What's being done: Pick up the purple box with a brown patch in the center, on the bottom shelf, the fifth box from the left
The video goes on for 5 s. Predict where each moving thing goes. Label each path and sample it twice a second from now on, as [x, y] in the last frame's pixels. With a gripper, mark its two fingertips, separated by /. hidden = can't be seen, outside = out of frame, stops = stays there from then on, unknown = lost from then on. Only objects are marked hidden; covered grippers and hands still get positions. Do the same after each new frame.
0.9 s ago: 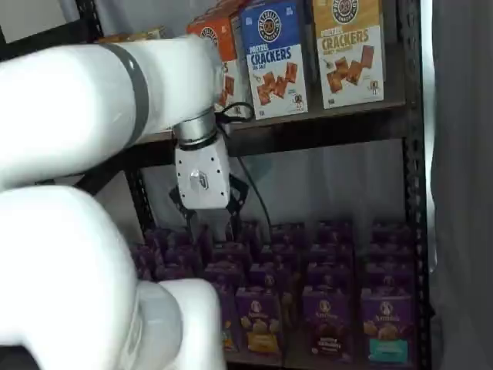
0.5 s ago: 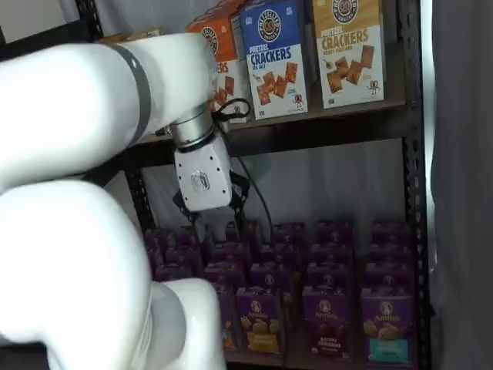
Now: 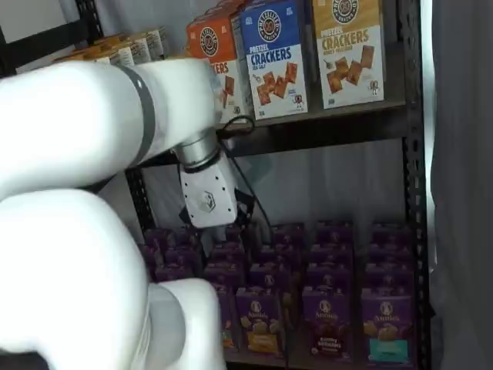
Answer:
gripper: [210, 249]/[246, 244] [213, 261]/[249, 258] [229, 269]/[264, 266] [255, 277]/[289, 273] [263, 284]/[296, 281] [268, 291]/[300, 289] [275, 294]/[307, 292] [284, 290]/[315, 288] [293, 289]/[322, 286] [297, 283]/[326, 280] [299, 278]/[328, 276]

